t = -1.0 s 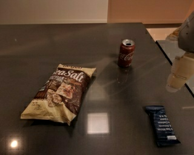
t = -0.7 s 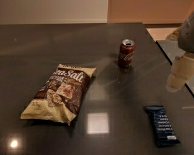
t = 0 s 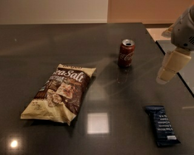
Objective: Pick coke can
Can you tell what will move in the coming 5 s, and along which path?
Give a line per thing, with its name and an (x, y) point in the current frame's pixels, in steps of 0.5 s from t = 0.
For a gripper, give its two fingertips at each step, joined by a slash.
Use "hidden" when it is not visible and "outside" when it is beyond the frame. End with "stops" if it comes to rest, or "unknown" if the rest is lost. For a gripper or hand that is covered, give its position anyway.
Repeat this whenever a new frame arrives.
red Coca-Cola can: (126, 54) (126, 54) (126, 54) (126, 54) (126, 54) (126, 54) (126, 54) (126, 54) (127, 52) (130, 44) (131, 35)
robot gripper: (161, 81)/(163, 35) (150, 73)/(157, 32) (138, 65)/(149, 29) (131, 59)/(144, 30) (127, 58)/(140, 31) (124, 58)/(137, 32) (123, 56)/(132, 37) (123, 54)/(128, 42) (123, 51)/(127, 42) (126, 43)/(130, 33) (129, 34)/(132, 24)

